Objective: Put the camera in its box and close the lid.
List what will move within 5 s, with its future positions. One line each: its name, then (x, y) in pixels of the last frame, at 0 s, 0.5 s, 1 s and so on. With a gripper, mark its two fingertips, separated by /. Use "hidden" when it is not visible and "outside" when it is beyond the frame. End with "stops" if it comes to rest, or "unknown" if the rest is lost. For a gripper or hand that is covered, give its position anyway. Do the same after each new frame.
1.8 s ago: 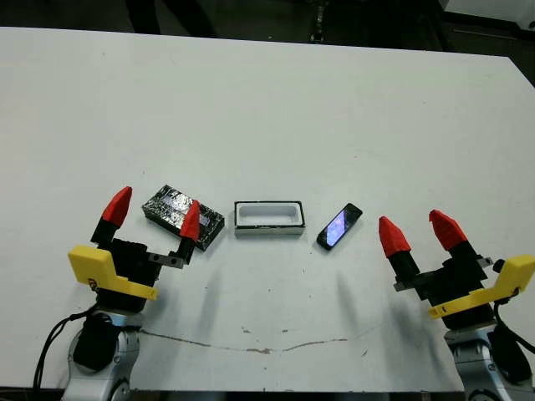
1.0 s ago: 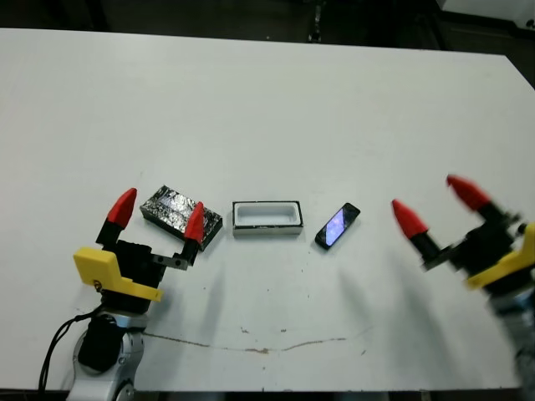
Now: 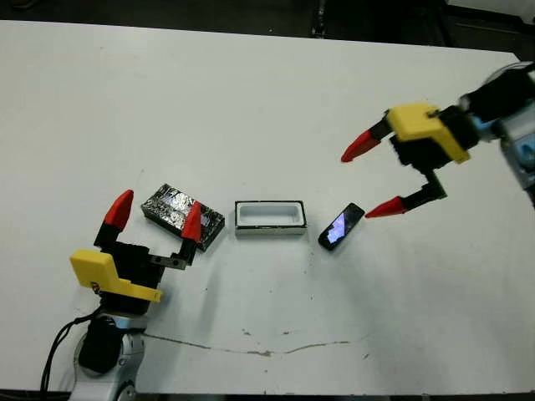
small black camera: (340, 226) (340, 226) (340, 226) (340, 226) (340, 226) (340, 226) (342, 227) (333, 210) (318, 180) (302, 160) (286, 176)
right gripper: (365, 216)/(342, 160) (361, 228)/(335, 176) (357, 239)/(330, 190) (355, 250)/(328, 201) (352, 256)/(326, 209) (345, 248)/(327, 214) (340, 241)/(329, 220) (328, 219)/(322, 202) (310, 187)/(309, 170) (293, 165)/(296, 148) (277, 182)/(280, 165)

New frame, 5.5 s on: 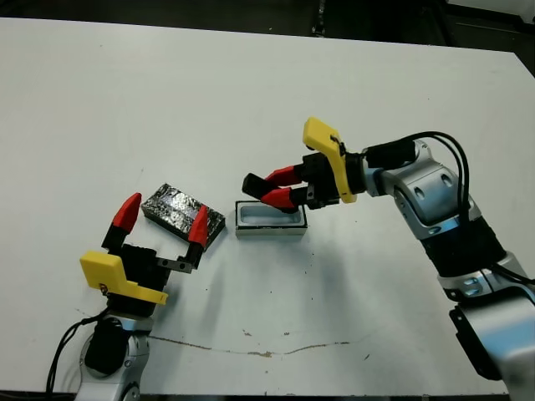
small black camera: (271, 193) (272, 195) (273, 202) (274, 206) (275, 207) (275, 209) (274, 211) (273, 212) stops
left gripper: (140, 194)/(205, 206) (140, 194)/(205, 206) (140, 194)/(205, 206) (140, 194)/(205, 206) (140, 194)/(205, 206) (140, 195)/(205, 206) (139, 195)/(205, 206) (139, 194)/(204, 206) (138, 194)/(204, 206) (132, 185)/(199, 200) (112, 136)/(179, 171)
right gripper: (261, 199)/(263, 181) (261, 201)/(263, 185) (262, 209)/(264, 192) (264, 214)/(265, 196) (266, 215)/(267, 197) (267, 217)/(266, 199) (271, 214)/(272, 194) (290, 194)/(302, 166) (310, 174)/(333, 138) (339, 169)/(368, 133) (390, 217)/(409, 208)

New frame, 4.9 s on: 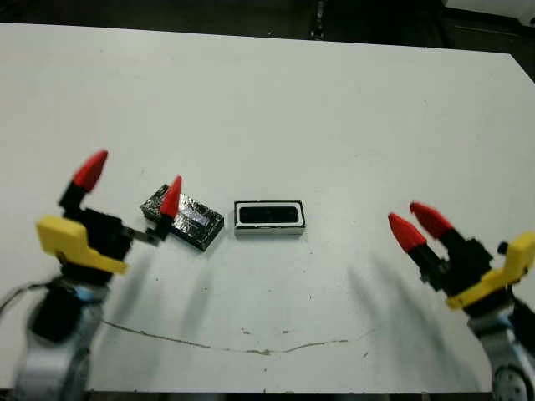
glossy black box lid: (183, 217) (183, 217) (183, 217) (183, 217) (183, 217) (183, 217) (183, 217) (183, 217) (184, 217) (187, 213) (191, 207)
left gripper: (106, 150)/(180, 176) (138, 79)/(176, 151) (201, 145)/(176, 210) (206, 177)/(176, 231) (206, 180)/(176, 233) (202, 186)/(172, 236) (199, 190)/(169, 239) (194, 192)/(167, 240) (190, 195)/(169, 238) (189, 195)/(178, 232) (191, 191)/(186, 228)
right gripper: (390, 215)/(411, 205) (393, 224)/(398, 221) (390, 224)/(395, 221) (390, 225)/(395, 221) (387, 225)/(392, 221) stops

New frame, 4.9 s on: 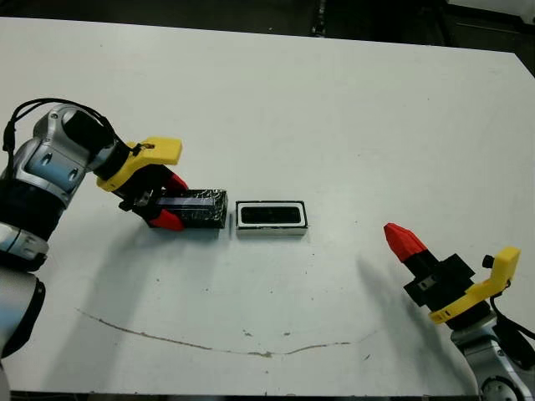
glossy black box lid: (189, 208) (201, 205) (222, 215) (231, 214) (230, 206) (227, 201) (234, 205) (244, 208) (249, 208) (252, 207) (256, 206)
left gripper: (189, 192)/(183, 228) (201, 189)/(199, 226) (217, 198)/(222, 236) (227, 198)/(233, 235) (226, 191)/(233, 227) (224, 186)/(230, 222) (230, 190)/(236, 225) (238, 192)/(247, 229) (243, 194)/(253, 231) (248, 195)/(257, 232) (252, 195)/(262, 234)

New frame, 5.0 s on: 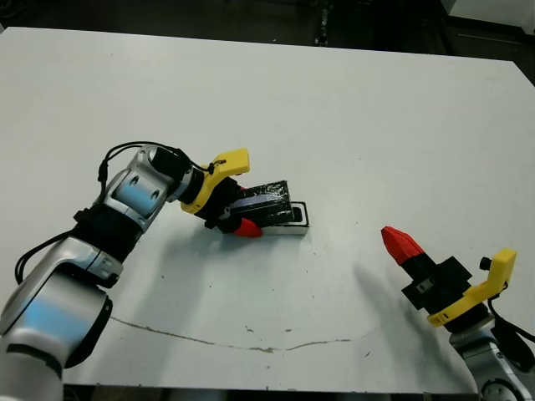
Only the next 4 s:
glossy black box lid: (256, 206) (261, 206) (271, 211) (281, 218) (280, 219) (272, 217) stops
left gripper: (252, 195)/(262, 234) (258, 195)/(266, 235) (272, 197)/(278, 238) (289, 199)/(291, 243) (289, 198)/(290, 245) (272, 199)/(272, 248) (232, 196)/(234, 244) (189, 179)/(205, 221) (155, 159)/(193, 177)
right gripper: (382, 230)/(387, 226) (382, 230)/(387, 226) (396, 224)/(401, 220) (415, 216)/(420, 213) (414, 218)/(419, 215) (409, 220)/(414, 217) (408, 222)/(413, 218) (403, 223)/(408, 220) (390, 224)/(395, 221)

